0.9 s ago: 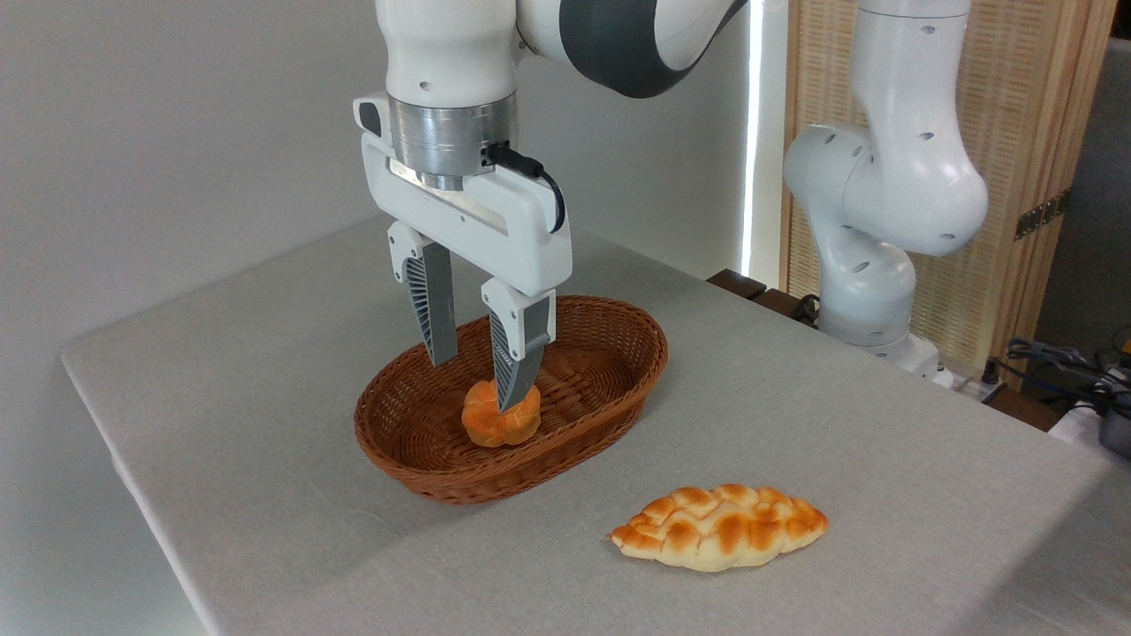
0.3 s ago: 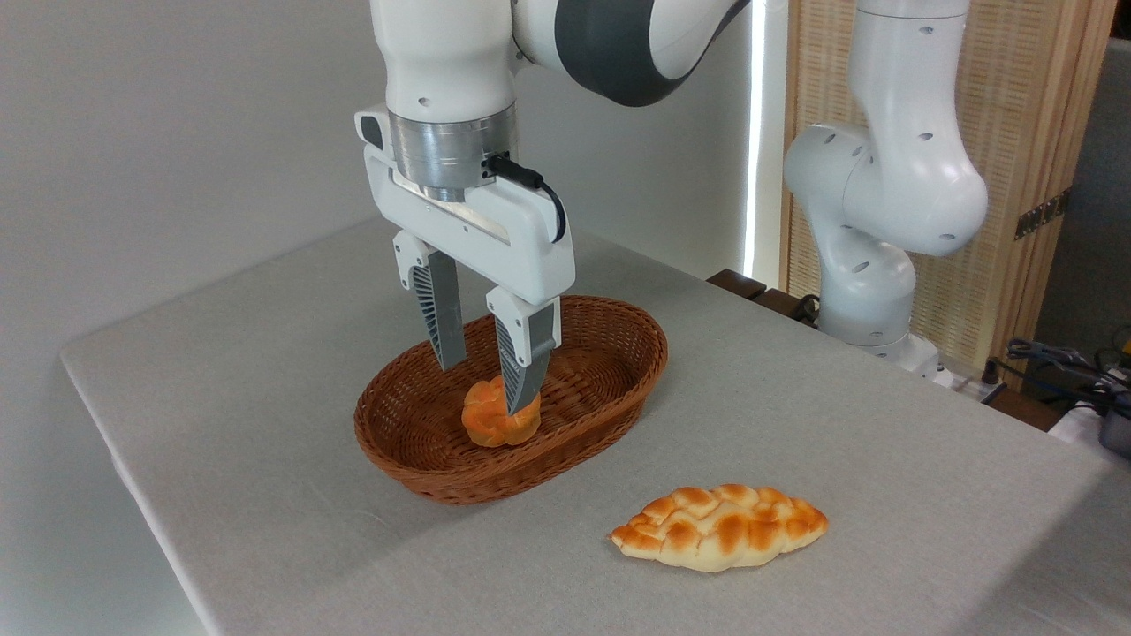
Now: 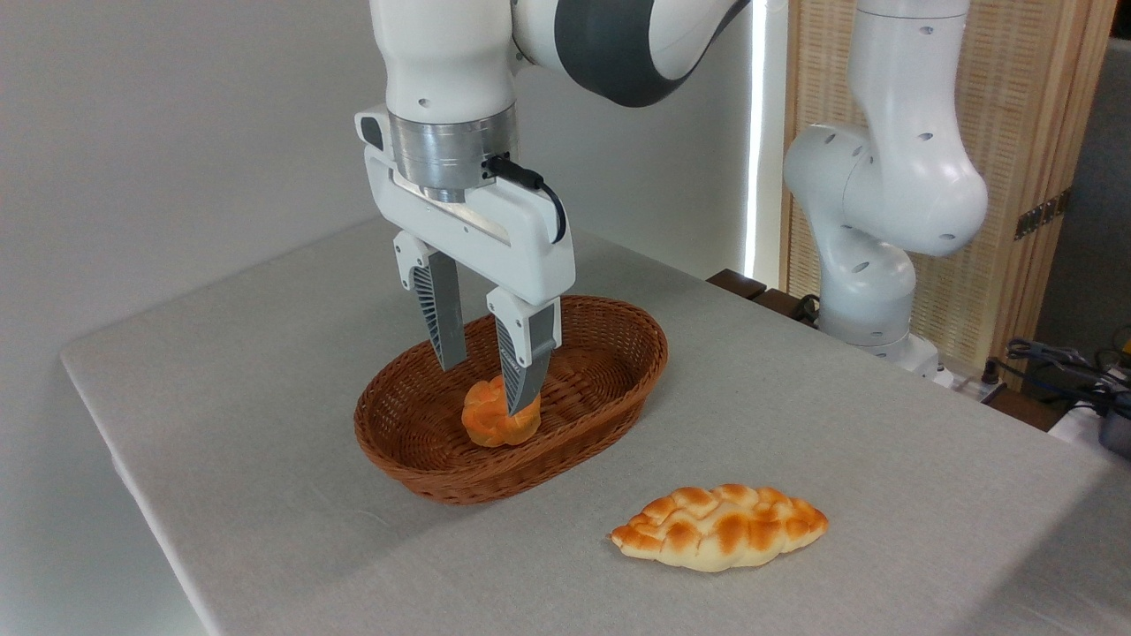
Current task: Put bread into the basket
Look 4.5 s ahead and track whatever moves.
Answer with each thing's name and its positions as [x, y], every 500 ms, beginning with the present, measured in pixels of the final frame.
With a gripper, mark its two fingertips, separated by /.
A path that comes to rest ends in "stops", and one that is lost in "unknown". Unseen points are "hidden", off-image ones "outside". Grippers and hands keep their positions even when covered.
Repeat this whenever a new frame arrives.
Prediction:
long braided bread: [719, 526] [719, 526] [719, 526] [719, 526] [719, 526] [714, 526] [636, 463] [500, 348] [504, 366] [507, 383]
robot gripper: [449, 367]/[514, 415] [521, 409]/[584, 462] [577, 447]/[630, 501] [623, 481]/[662, 535] [669, 516]/[694, 569] [676, 519]/[693, 557] [599, 449]/[611, 477] [479, 343]/[491, 366] [472, 340]/[497, 380] [465, 337]/[502, 394]

